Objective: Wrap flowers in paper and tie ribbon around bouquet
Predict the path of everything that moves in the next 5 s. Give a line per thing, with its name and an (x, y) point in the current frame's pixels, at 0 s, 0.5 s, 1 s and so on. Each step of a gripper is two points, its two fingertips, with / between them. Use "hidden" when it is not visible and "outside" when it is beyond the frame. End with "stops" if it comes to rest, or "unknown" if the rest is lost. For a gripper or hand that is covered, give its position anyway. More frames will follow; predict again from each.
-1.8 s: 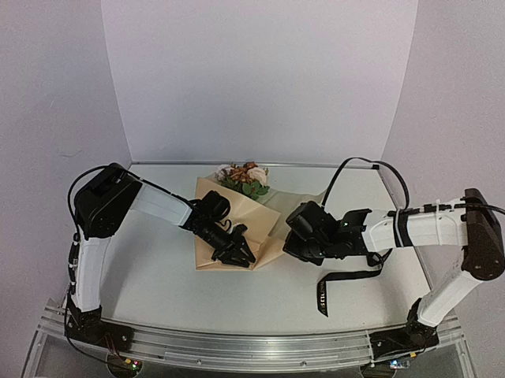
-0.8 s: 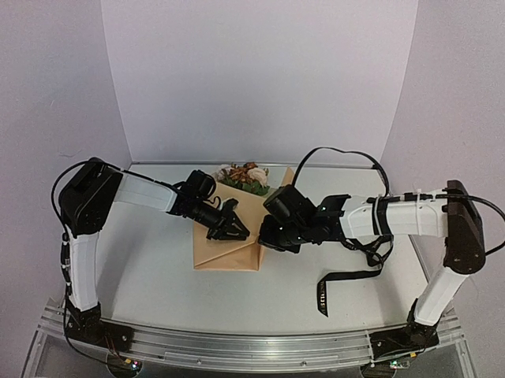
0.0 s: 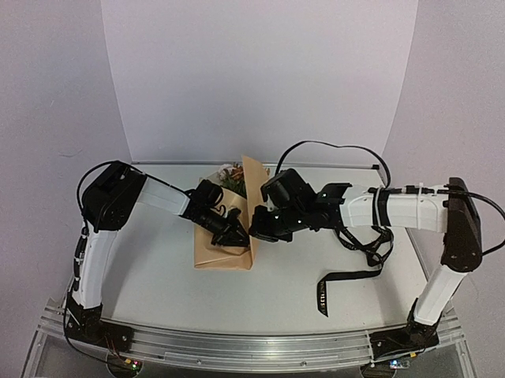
left gripper: (251, 241)/(248, 246) (242, 228)/(238, 233) (196, 233)/(192, 238) (206, 246)/(202, 250) (215, 252)/(211, 257) (211, 231)/(204, 238) (213, 224)/(208, 229) (216, 218)/(211, 221) (213, 214)/(209, 218) (210, 215)/(206, 219) (214, 210)/(208, 217)
right gripper: (249, 232)/(252, 236) (252, 235)/(256, 239) (241, 235)/(245, 239) (226, 239)/(229, 242) (226, 249)/(229, 252) (227, 254)/(230, 258) (224, 253)/(229, 257) (221, 251)/(229, 256) (232, 246)/(242, 252) stops

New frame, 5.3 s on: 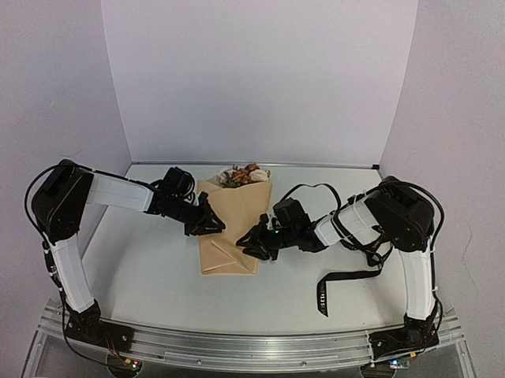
left gripper: (226, 227)/(222, 232) (222, 232)/(218, 237) (218, 237)/(214, 241) (214, 242)/(211, 245) stops
right gripper: (236, 244)/(243, 252) (242, 230)/(248, 238) (248, 216)/(253, 225) (254, 202)/(257, 211) (258, 191)/(261, 201) (257, 187)/(260, 198) (253, 189)/(257, 201) (249, 190)/(254, 204) (246, 221)/(251, 231) (241, 242)/(248, 251) (235, 256)/(244, 264)

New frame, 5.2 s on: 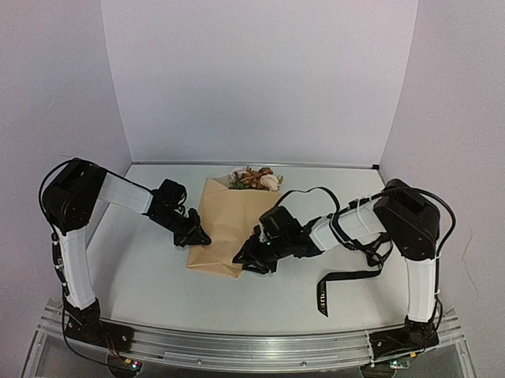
brown wrapping paper: (231, 226) (231, 227) (231, 227) (232, 228) (233, 228) (238, 235) (244, 240) stops
flower bunch: (251, 192) (252, 193) (252, 193) (252, 193) (252, 194) (253, 198) (255, 201) stops
left gripper: (211, 241)/(208, 245) (211, 241)/(208, 245) (211, 241)/(208, 245) (213, 243)/(209, 246) (214, 244)/(211, 247) (222, 254)/(218, 257) (230, 260)/(226, 264) (230, 264)/(226, 268) (225, 268)/(221, 272) (219, 271)/(215, 276) (217, 265)/(213, 270)
right gripper: (233, 261)/(242, 269) (228, 269)/(238, 276) (235, 269)/(247, 276) (246, 249)/(256, 256) (256, 228)/(265, 236) (266, 237)/(272, 241) (276, 240)/(284, 245) (269, 245)/(278, 250) (250, 252)/(259, 257) (232, 260)/(240, 264) (224, 263)/(231, 268)

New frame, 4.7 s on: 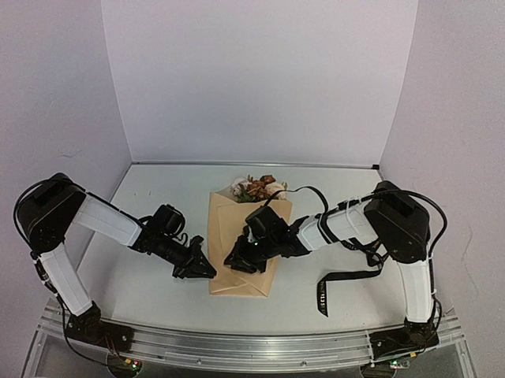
left gripper: (217, 273)/(213, 278) (216, 258)/(213, 263) (216, 242)/(212, 247) (215, 228)/(213, 232) (213, 212)/(210, 216) (206, 196)/(204, 201) (211, 202)/(209, 207) (232, 236)/(229, 241) (231, 244)/(227, 249) (231, 239)/(227, 245) (236, 231)/(231, 238)
right gripper: (224, 263)/(231, 268) (224, 264)/(231, 268) (223, 264)/(231, 268) (223, 265)/(230, 269) (223, 265)/(230, 269) (223, 264)/(232, 268) (232, 261)/(243, 267) (252, 262)/(261, 269) (270, 263)/(281, 271) (300, 265)/(312, 273) (302, 279)/(307, 284)

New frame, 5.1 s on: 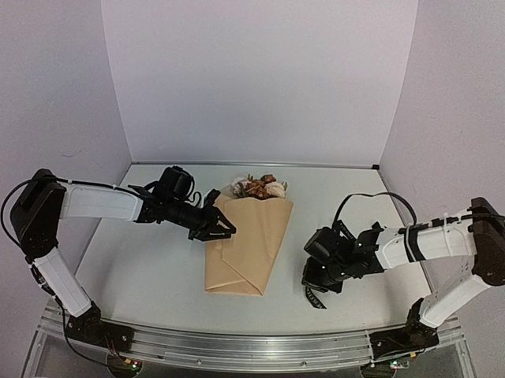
black printed ribbon: (353, 261) (324, 259) (307, 258) (305, 258) (304, 258) (297, 254) (276, 258) (254, 274) (250, 275) (245, 275) (248, 280)
left gripper: (237, 230)/(231, 237) (237, 256)/(229, 263) (224, 247)/(217, 253) (221, 249)/(216, 256) (220, 251)/(217, 258) (200, 248)/(197, 254) (151, 242)/(148, 248) (114, 237)/(110, 241) (104, 231)/(100, 235) (89, 228)/(85, 232) (73, 235)/(68, 240)
right gripper: (302, 281)/(306, 285) (251, 261)/(254, 265) (225, 244)/(228, 249) (219, 241)/(222, 246) (216, 240)/(219, 245) (247, 242)/(253, 251) (319, 251)/(328, 265) (369, 259)/(377, 271) (373, 255)/(379, 265) (388, 246)/(394, 253) (418, 250)/(423, 256)

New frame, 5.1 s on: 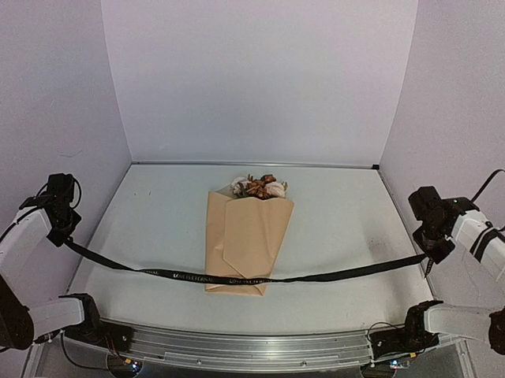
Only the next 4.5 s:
brown wrapping paper: (245, 241) (245, 241) (245, 241) (245, 241) (243, 240) (242, 231) (242, 232) (243, 235) (244, 250) (245, 258)
flower bunch: (256, 202) (256, 202) (256, 202) (256, 202) (256, 202) (254, 195) (253, 195) (252, 198) (250, 208) (250, 213)
black printed ribbon: (249, 281) (253, 283) (253, 283) (253, 283) (253, 285) (253, 288) (253, 289) (253, 289) (253, 293) (253, 296)
left gripper: (70, 238)/(65, 243) (90, 220)/(65, 253) (162, 212)/(140, 232) (208, 225)/(188, 238) (226, 230)/(206, 240) (234, 222)/(213, 229) (233, 223)/(213, 229) (230, 227)/(211, 233) (228, 244)/(210, 249) (225, 240)/(207, 251)
right gripper: (424, 252)/(429, 258) (397, 237)/(422, 261) (327, 230)/(351, 246) (278, 242)/(302, 252) (265, 242)/(282, 249) (260, 228)/(276, 233) (263, 225)/(276, 230) (268, 226)/(277, 231) (268, 245)/(277, 248) (281, 260)/(294, 265)

